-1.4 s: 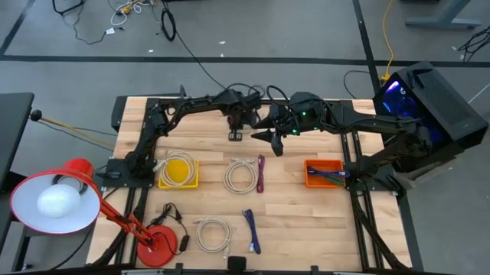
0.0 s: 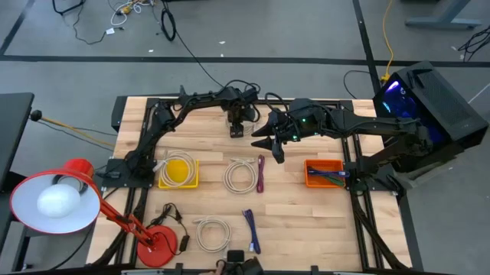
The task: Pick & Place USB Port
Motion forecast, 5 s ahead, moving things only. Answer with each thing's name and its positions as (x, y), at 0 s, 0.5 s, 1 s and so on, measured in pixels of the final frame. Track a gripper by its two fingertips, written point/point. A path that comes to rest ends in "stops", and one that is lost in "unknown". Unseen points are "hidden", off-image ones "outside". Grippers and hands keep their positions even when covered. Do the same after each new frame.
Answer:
coiled white USB cable: (243, 122) (224, 119) (205, 116) (187, 113) (179, 151) (176, 166) (176, 166) (176, 167) (176, 169) (175, 173) (175, 174)
robot's left gripper: (239, 126)/(240, 134) (234, 126)/(234, 127) (216, 110)/(217, 111) (191, 120)/(191, 121) (181, 165)/(181, 166) (180, 166)/(181, 167) (179, 175)/(179, 176) (187, 171)/(187, 172) (185, 177)/(187, 178) stops
robot's right gripper: (252, 144)/(252, 136) (252, 141)/(253, 132) (256, 129)/(258, 121) (258, 126)/(259, 117) stops

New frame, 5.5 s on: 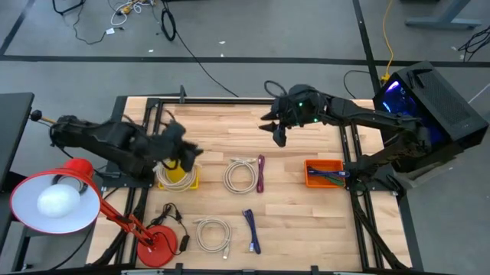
bundled maroon USB cable: (260, 173) (260, 173) (260, 173) (260, 173) (265, 170) (287, 154) (310, 139) (329, 130) (334, 148) (339, 166) (337, 170)
robot's left gripper: (198, 148)/(203, 152) (196, 128)/(201, 135) (196, 129)/(201, 137) (197, 130)/(201, 138) (196, 130)/(201, 138) (196, 131)/(201, 139) (196, 131)/(201, 139) (196, 127)/(201, 135) (196, 126)/(201, 134) stops
robot's right gripper: (259, 128)/(261, 120) (265, 166)/(268, 162) (264, 166)/(269, 163) (260, 169)/(265, 166) (256, 170)/(261, 168) (260, 166)/(260, 166) (281, 121)/(281, 121) (322, 126)/(322, 126) (327, 159)/(327, 159) (332, 164)/(332, 164) (329, 168)/(329, 168)

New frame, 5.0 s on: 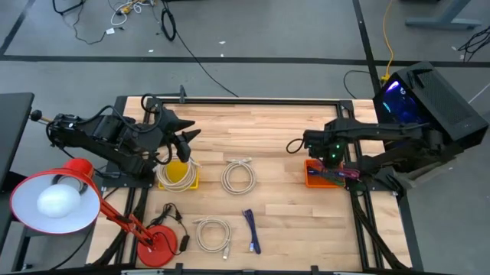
coiled white USB cable: (238, 176) (238, 176) (238, 176) (238, 176) (238, 176) (238, 176) (238, 176) (238, 176) (238, 176) (238, 176) (224, 151)
robot's left gripper: (195, 122)/(200, 130) (195, 121)/(200, 129) (195, 121)/(200, 129) (194, 121)/(200, 129) (198, 125)/(203, 133) (223, 157)/(224, 166) (231, 173)/(228, 181) (237, 183)/(234, 191) (237, 189)/(235, 196) (238, 191)/(237, 197) (241, 185)/(241, 186)
robot's right gripper: (329, 168)/(329, 168) (323, 169)/(323, 169) (322, 169)/(322, 168) (320, 169)/(321, 166) (267, 154)/(268, 151) (257, 129)/(256, 126) (263, 132)/(262, 129) (282, 121)/(281, 118) stops

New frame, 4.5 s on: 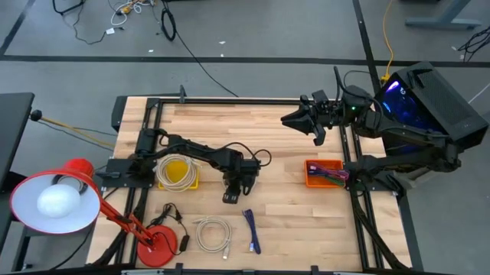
coiled white USB cable: (238, 176) (224, 151) (210, 126) (191, 108) (166, 137) (167, 162) (173, 168) stops
robot's left gripper: (238, 191)/(237, 197) (241, 185)/(241, 186) (235, 139)/(236, 141) (200, 126)/(201, 128) (172, 151)/(173, 152) (177, 174)/(178, 176) (182, 180)/(183, 182) (182, 178)/(184, 181) (184, 179)/(186, 182) (203, 182)/(203, 186) (216, 199)/(215, 204)
robot's right gripper: (282, 122)/(281, 119) (282, 122)/(281, 119) (282, 122)/(281, 118) (282, 115)/(282, 112) (283, 110)/(283, 107) (283, 106)/(283, 103) (283, 106)/(283, 102) (283, 106)/(283, 103) (283, 106)/(283, 103) (283, 106)/(283, 103) (282, 110)/(282, 107)

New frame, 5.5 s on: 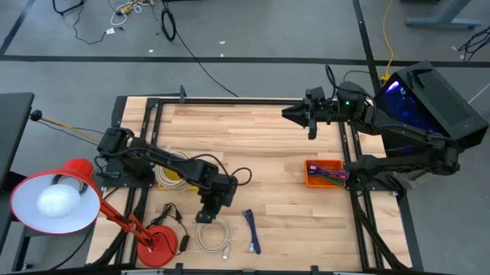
coiled white USB cable: (214, 235) (214, 235) (215, 232) (220, 225) (224, 217) (228, 178) (219, 146) (186, 151) (169, 161) (173, 167) (176, 170)
robot's left gripper: (217, 215)/(215, 219) (221, 212)/(218, 218) (217, 218)/(213, 227) (221, 213)/(219, 221) (226, 209)/(225, 211) (234, 167)/(234, 169) (222, 125)/(223, 127) (182, 135)/(183, 137) (162, 146)/(163, 147) (167, 156)/(168, 157) (171, 154)/(172, 156)
robot's right gripper: (282, 114)/(282, 111) (280, 117)/(280, 114) (279, 125)/(278, 122) (279, 125)/(278, 122) (278, 122)/(278, 119) stops

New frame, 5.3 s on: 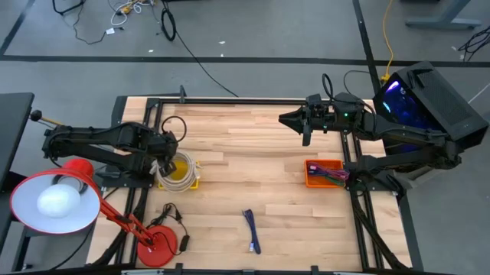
bundled blue USB cable: (252, 231) (252, 231) (252, 231) (252, 231) (252, 231) (252, 231) (252, 231) (252, 231) (253, 235) (252, 203) (252, 178)
robot's left gripper: (171, 153)/(173, 157) (172, 152)/(176, 158) (202, 156)/(203, 162) (223, 185)/(222, 191) (245, 206)/(242, 212) (243, 209)/(239, 215) (254, 216)/(248, 223) (254, 217)/(248, 224) (254, 217)/(248, 223) (252, 207)/(251, 208) (236, 165)/(236, 166)
robot's right gripper: (279, 119)/(279, 117) (278, 120)/(279, 117) (269, 127)/(270, 124) (263, 130)/(263, 128) (263, 138)/(263, 135) (271, 146)/(269, 144) (273, 147)/(271, 144) (272, 145)/(271, 142) (272, 144)/(271, 142) (272, 144)/(270, 141) (271, 135)/(270, 132)

